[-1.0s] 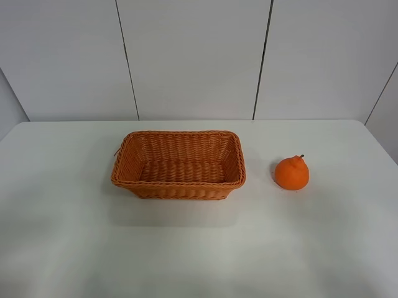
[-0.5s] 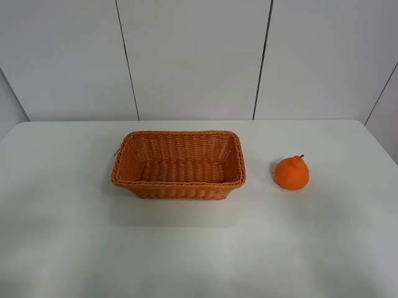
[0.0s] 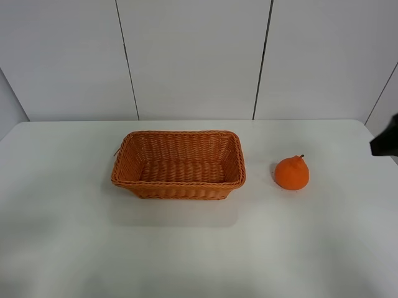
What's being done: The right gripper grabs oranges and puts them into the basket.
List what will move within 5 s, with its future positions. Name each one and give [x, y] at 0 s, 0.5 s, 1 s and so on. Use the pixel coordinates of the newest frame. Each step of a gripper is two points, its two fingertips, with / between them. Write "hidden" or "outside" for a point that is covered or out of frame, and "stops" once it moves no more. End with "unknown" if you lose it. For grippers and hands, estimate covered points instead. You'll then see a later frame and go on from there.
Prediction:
orange with stem: [292, 173] [292, 173] [292, 173] [292, 173] [292, 173] [292, 172] [294, 149] [277, 103] [196, 115] [182, 156] [180, 163]
black right gripper: [373, 155]/[397, 153] [312, 142]/[357, 139] [290, 146]/[329, 141] [282, 153]/[319, 148] [277, 171]/[313, 165] [284, 177]/[307, 169] [290, 153]/[307, 143] [274, 107]/[291, 96] [194, 119]/[206, 108] [178, 161]/[190, 151] [165, 151]/[199, 133]

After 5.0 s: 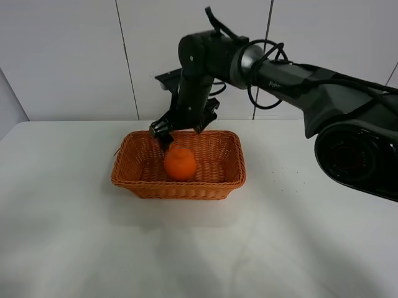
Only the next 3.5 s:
black right gripper: [165, 151]/[199, 133] [198, 107]/[234, 96] [270, 97]/[307, 92] [300, 113]/[343, 109] [330, 129]/[379, 126] [377, 228]/[397, 226] outside outside

